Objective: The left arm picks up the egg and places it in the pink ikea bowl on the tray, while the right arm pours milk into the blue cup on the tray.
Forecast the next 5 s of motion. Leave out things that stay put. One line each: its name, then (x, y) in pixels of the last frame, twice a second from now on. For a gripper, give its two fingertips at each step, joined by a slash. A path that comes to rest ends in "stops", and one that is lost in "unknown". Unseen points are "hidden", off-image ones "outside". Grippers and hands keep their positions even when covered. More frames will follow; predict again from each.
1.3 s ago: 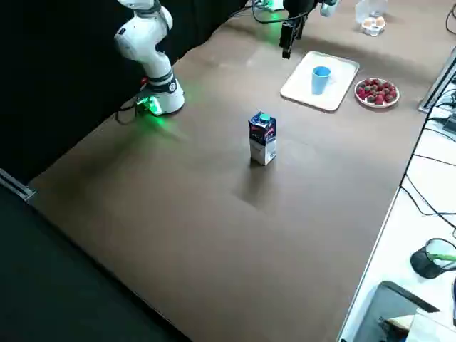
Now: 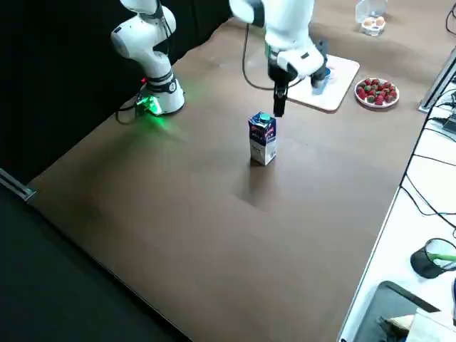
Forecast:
left gripper: (279, 117)/(277, 105) (275, 130)/(267, 118) (272, 143)/(256, 131) (269, 155)/(247, 143) (271, 157)/(249, 145) (272, 160)/(250, 148) (271, 160)/(250, 148) (270, 159)/(249, 148) (270, 157)/(250, 147) (270, 156)/(252, 147) (271, 155)/(254, 146)

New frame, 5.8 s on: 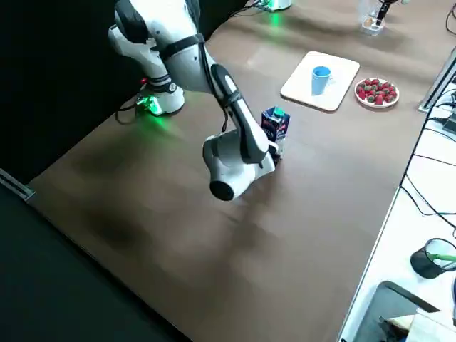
blue and white milk carton: (274, 133) (283, 121) (293, 110) (299, 98) (303, 88) (307, 78) (308, 76) (308, 76) (308, 76) (305, 81) (295, 94)
pale brown egg: (380, 22) (380, 22) (380, 22) hidden hidden hidden hidden (333, 64) stops
left gripper: (280, 149)/(264, 141) (290, 135)/(273, 126) (299, 120)/(283, 110) (305, 107)/(289, 96) (308, 95)/(294, 84) (311, 83)/(298, 71) (312, 80)/(300, 68) (313, 80)/(300, 68) (312, 81)/(300, 69) (309, 87)/(296, 76) (300, 103)/(285, 93)
right gripper: (378, 26)/(380, 20) (378, 26)/(380, 20) (378, 26)/(380, 20) outside outside outside outside (333, 66)/(336, 59) (347, 54)/(349, 47) (357, 46)/(359, 38) outside

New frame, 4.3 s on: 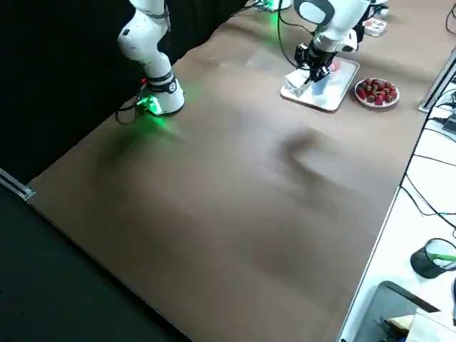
blue and white milk carton: (308, 76) (298, 90) (289, 103) (281, 115) (275, 123) (271, 130) (267, 135) (266, 137) (265, 138) stops
left gripper: (312, 82)/(299, 70) (303, 98)/(289, 87) (294, 114)/(278, 104) (286, 128)/(269, 119) (280, 139)/(263, 130) (276, 147)/(259, 139) (274, 154)/(257, 145) (274, 156)/(255, 147) (275, 158)/(252, 146) (275, 161)/(249, 146) (271, 165)/(247, 149)

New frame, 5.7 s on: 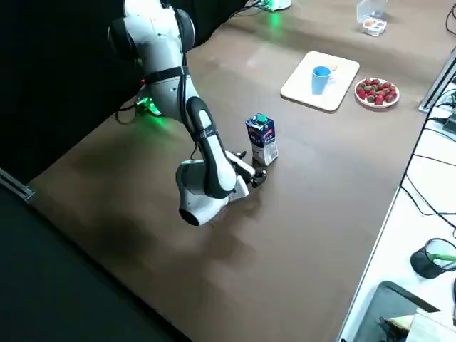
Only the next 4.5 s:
left gripper: (266, 172)/(245, 152) (262, 178)/(242, 156) (271, 165)/(252, 148) (282, 151)/(262, 138) (285, 128)/(272, 116) (288, 104)/(281, 93) (289, 83)/(288, 72) (280, 76)/(277, 66) (271, 69)/(265, 59) (266, 66)/(259, 55)

